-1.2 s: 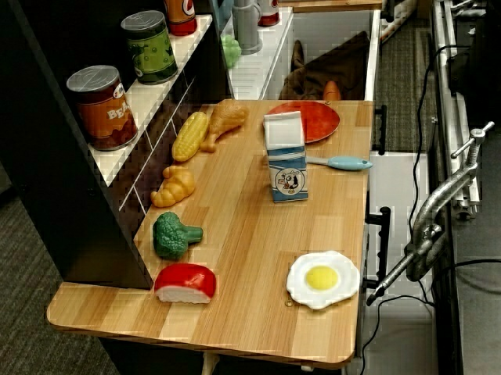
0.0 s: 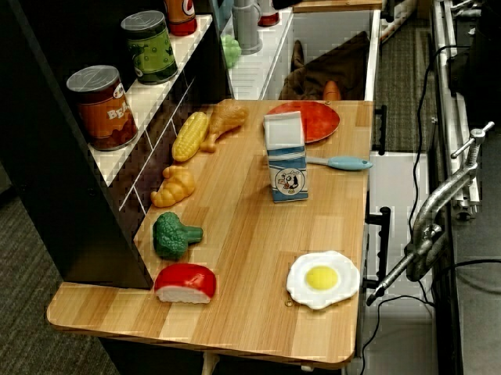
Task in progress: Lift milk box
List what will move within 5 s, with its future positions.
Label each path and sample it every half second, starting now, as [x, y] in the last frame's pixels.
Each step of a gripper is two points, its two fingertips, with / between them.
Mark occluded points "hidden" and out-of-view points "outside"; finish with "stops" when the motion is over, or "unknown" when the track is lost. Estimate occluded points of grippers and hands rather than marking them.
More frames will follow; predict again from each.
blue and white milk carton: [286, 156] [286, 156] [286, 156] [286, 156] [286, 156] [286, 156] [286, 156] [286, 156] [287, 154] [287, 147] [279, 117]
black robot gripper: outside outside [300, 73]/[294, 42] [290, 85]/[285, 54] [281, 97]/[276, 66] [287, 112]/[281, 81] [292, 127]/[286, 96] [298, 140]/[292, 110] [305, 144]/[297, 120] [308, 142]/[301, 123] [300, 113]/[293, 96]

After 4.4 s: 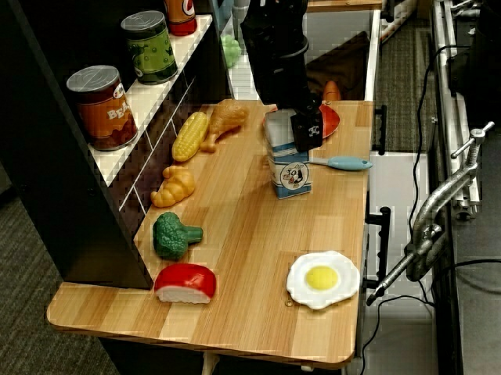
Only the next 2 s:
blue and white milk carton: [288, 153] [280, 123] [272, 94] [250, 36] [237, 2]
black robot gripper: [310, 148]/[302, 129] [302, 119]/[294, 102] [294, 91]/[287, 74] outside outside

